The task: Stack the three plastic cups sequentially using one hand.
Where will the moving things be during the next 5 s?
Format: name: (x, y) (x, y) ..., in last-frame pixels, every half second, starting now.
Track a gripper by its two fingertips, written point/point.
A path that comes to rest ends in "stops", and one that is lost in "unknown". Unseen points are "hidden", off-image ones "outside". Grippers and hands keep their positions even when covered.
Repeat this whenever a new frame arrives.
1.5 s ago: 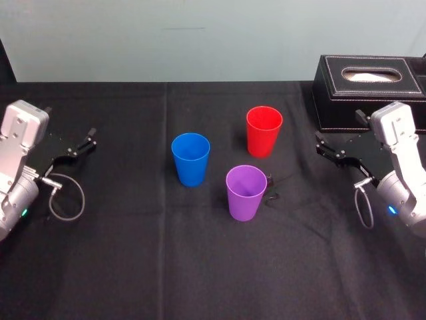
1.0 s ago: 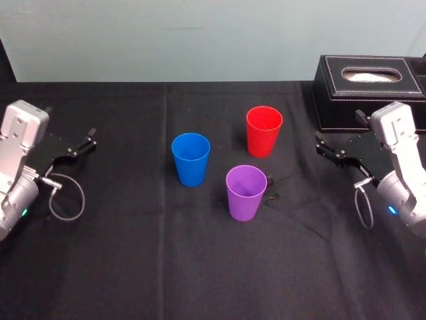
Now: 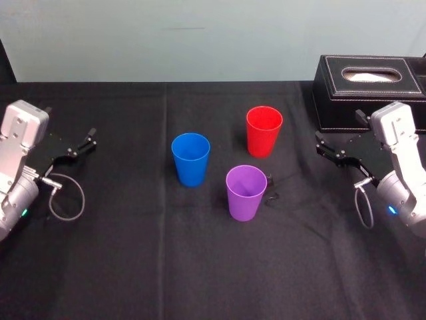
purple plastic cup: (246, 193) (246, 193) (246, 193) (246, 193) (246, 193) (246, 193) (246, 193) (246, 193) (246, 193) (246, 191) (249, 182)
robot's right gripper: (318, 130)/(355, 112) (318, 130)/(355, 111) (321, 125)/(360, 107) (304, 174)/(339, 151) (267, 216)/(298, 187) (243, 208)/(273, 181) (229, 200)/(259, 174) (223, 191)/(254, 166) (222, 189)/(253, 164) (225, 186)/(249, 166) (227, 179)/(250, 160)

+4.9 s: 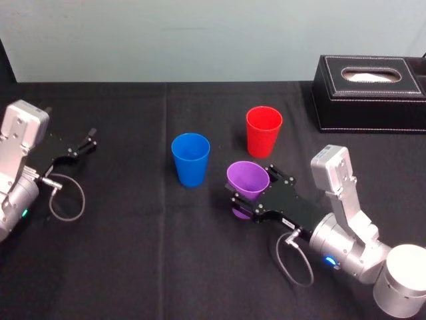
purple plastic cup: (247, 189) (258, 152) (269, 114) (273, 98) (271, 95) (270, 95) (268, 100) (266, 106) (264, 113) (264, 116) (264, 118)
robot's right gripper: (226, 183)/(249, 164) (237, 139)/(262, 121) (252, 93)/(278, 78) (253, 82)/(279, 69) (250, 79)/(275, 67) (251, 83)/(276, 71) (250, 89)/(275, 77) (248, 95)/(273, 83) (246, 103)/(270, 91) (247, 106)/(271, 94) (247, 106)/(271, 95)

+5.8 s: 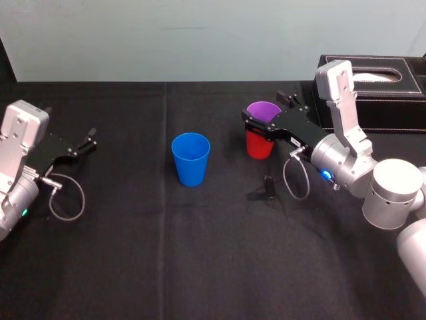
robot's right gripper: (244, 108)/(276, 93) (246, 98)/(280, 81) (252, 120)/(286, 98) (237, 174)/(268, 147) (207, 179)/(236, 153) (187, 169)/(217, 145) (177, 166)/(207, 143) (172, 162)/(202, 138) (169, 160)/(200, 136) (171, 157)/(202, 135) (173, 155)/(199, 137)

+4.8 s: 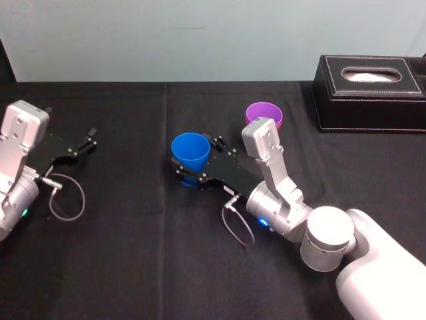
blue plastic cup: (191, 159) (191, 157) (207, 117) (248, 75) (274, 74) (278, 87) (274, 94) (270, 102) (268, 109) (267, 114) (266, 115)
robot's right gripper: (172, 157)/(201, 135) (174, 154)/(197, 137) (190, 112)/(214, 96) (232, 65)/(257, 52) (258, 65)/(283, 52) (261, 78)/(286, 64) (256, 87)/(280, 74) (254, 94)/(278, 81) (254, 101)/(277, 88) (252, 106)/(275, 94) (253, 106)/(276, 94)

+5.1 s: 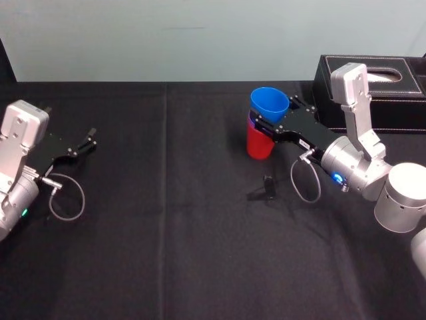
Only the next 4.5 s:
blue plastic cup: (266, 115) (263, 124) stops
robot's right gripper: (253, 106)/(276, 94) (249, 109)/(281, 92) (256, 111)/(288, 93) (275, 150)/(309, 131) (287, 164)/(322, 145) stops

